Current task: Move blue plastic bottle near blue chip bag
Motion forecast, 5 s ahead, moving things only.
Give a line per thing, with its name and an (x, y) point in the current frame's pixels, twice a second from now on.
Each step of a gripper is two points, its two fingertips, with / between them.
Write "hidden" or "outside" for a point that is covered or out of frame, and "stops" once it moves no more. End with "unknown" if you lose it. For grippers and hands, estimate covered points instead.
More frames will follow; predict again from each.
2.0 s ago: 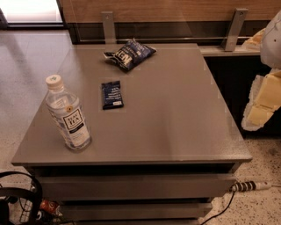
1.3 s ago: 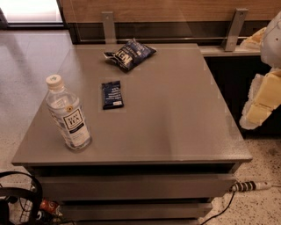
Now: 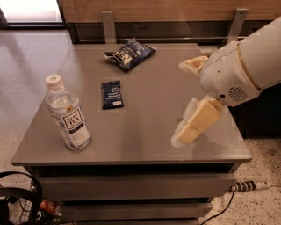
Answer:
clear plastic tea bottle: (68, 114) (68, 114) (68, 114) (68, 114) (68, 114) (68, 114) (68, 114) (68, 114) (68, 114) (65, 117) (60, 120)
robot gripper with yellow fingers: (174, 143)/(180, 65) (151, 145)/(158, 78) (132, 149)/(141, 83) (127, 152)/(137, 87) (113, 163)/(124, 99) (100, 170)/(113, 101) (87, 176)/(102, 103) (75, 174)/(91, 102) (65, 171)/(82, 102) (57, 155)/(69, 111) (55, 147)/(63, 116)

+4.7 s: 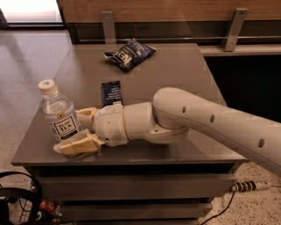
clear plastic tea bottle: (62, 120) (59, 121) (61, 117) (65, 111) (79, 93) (100, 77) (121, 59) (137, 43) (145, 34) (149, 35) (155, 36)
robot gripper with yellow fingers: (56, 149)/(65, 115) (54, 147)/(62, 117) (57, 143)/(64, 114) (61, 137)/(68, 108) (74, 119)/(82, 91) (93, 103)/(101, 78) (112, 84)/(120, 63) (127, 68)/(135, 50) (134, 56)/(143, 42) (138, 56)/(146, 43) (145, 55)/(153, 44)

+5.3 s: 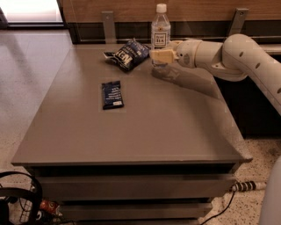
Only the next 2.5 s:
clear plastic tea bottle: (161, 37) (164, 39) (163, 41) stops

